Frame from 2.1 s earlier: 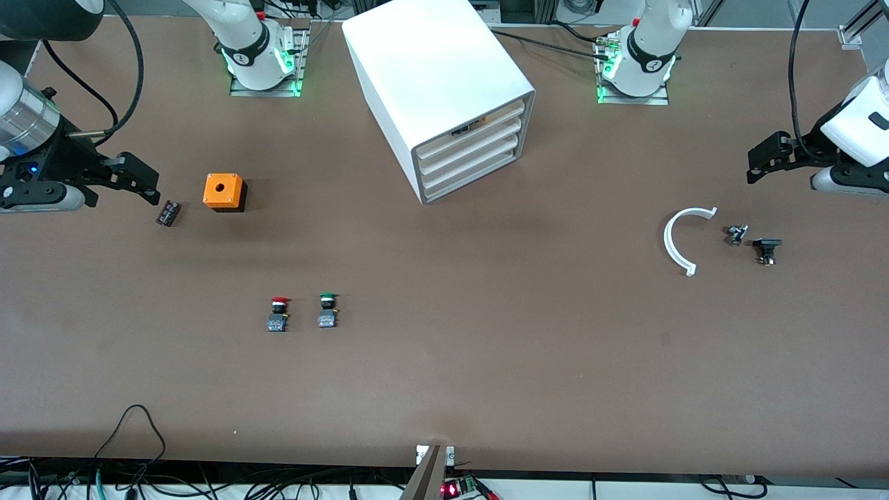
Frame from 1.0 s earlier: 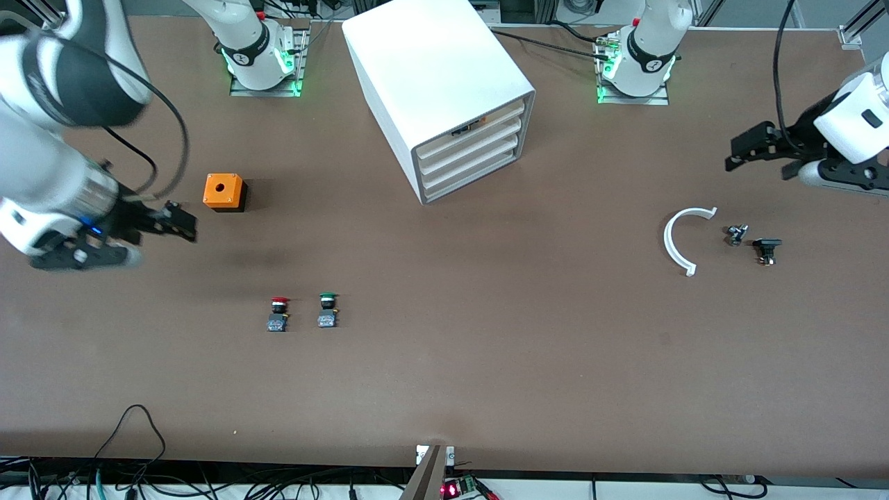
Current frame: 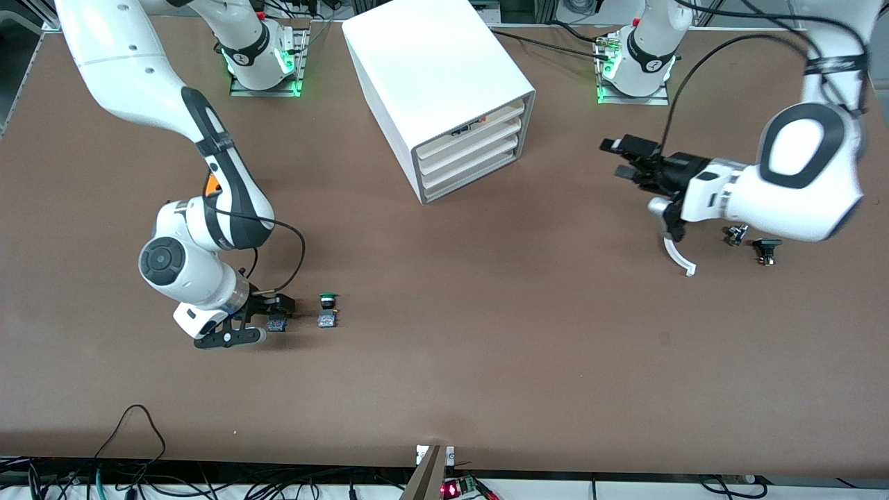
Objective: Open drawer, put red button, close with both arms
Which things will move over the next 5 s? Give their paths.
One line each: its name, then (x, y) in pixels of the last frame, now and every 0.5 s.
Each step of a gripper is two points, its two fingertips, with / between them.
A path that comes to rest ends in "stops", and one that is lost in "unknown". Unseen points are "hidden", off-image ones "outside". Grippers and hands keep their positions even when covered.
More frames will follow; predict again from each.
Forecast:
red push button: (278, 314) (278, 314) (278, 314) (277, 319) (279, 317) (302, 308) (338, 296) (376, 268) (424, 229) (467, 196) (494, 187)
white cabinet drawer: (449, 110) (449, 110) (449, 110) (449, 110) (449, 110) (449, 110) (453, 116) (464, 136) (478, 156) (487, 171) (489, 174)
robot's left gripper: (601, 144)/(615, 168) (548, 151)/(558, 177) (519, 143)/(526, 166) (507, 141)/(510, 152) (498, 133)/(501, 143) (490, 131)/(492, 137) (495, 138)/(496, 141) (510, 159)/(511, 162) (526, 192)/(527, 195) (532, 197)/(533, 202) (545, 189)/(547, 212)
robot's right gripper: (248, 319)/(287, 314) (255, 323)/(291, 320) (265, 327)/(285, 326) (266, 331)/(282, 329) (264, 331)/(280, 332) (287, 316)/(302, 323) (323, 303)/(337, 312) (354, 274)/(369, 284) (396, 234)/(411, 246) (447, 196)/(460, 209) (473, 192)/(484, 205)

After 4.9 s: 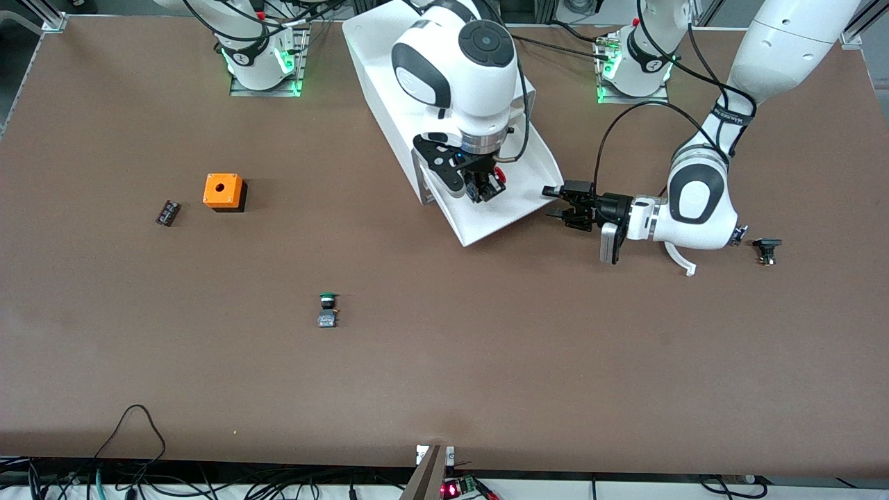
red push button: (490, 182) (503, 203) (502, 209) (501, 212) (501, 212) (501, 212) (501, 212) (496, 203) (483, 183) (473, 168) (463, 152)
white cabinet drawer: (489, 174) (489, 174) (489, 174) (489, 174) (489, 174) (489, 174) (489, 174) (482, 163) (470, 143) (460, 129) (451, 114)
robot's left gripper: (542, 192)/(544, 210) (556, 186)/(560, 210) (582, 176)/(597, 197) (610, 183)/(639, 194) (601, 205)/(641, 202) (552, 242)/(591, 230) (513, 243)/(549, 228) (497, 228)/(533, 214) (473, 193)/(509, 181) (460, 174)/(496, 162) (456, 162)/(492, 151)
robot's right gripper: (468, 186)/(479, 200) (484, 206)/(493, 219) (485, 207)/(499, 226) (471, 215)/(493, 249) (415, 249)/(443, 282) (331, 277)/(370, 295) (247, 299)/(289, 302) (185, 280)/(231, 276) (131, 226)/(185, 219) (96, 197)/(153, 191) (105, 191)/(160, 189)

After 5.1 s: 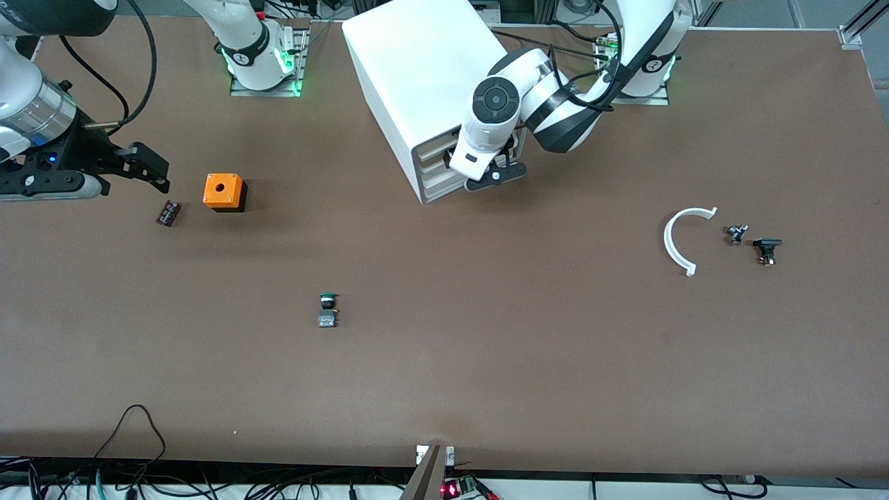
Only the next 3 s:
robot's left gripper: (456, 162)/(492, 151) (471, 176)/(508, 163) (543, 196)/(588, 193) (638, 209)/(689, 222) (729, 200)/(785, 210) (747, 172)/(806, 179) (743, 173)/(802, 180)

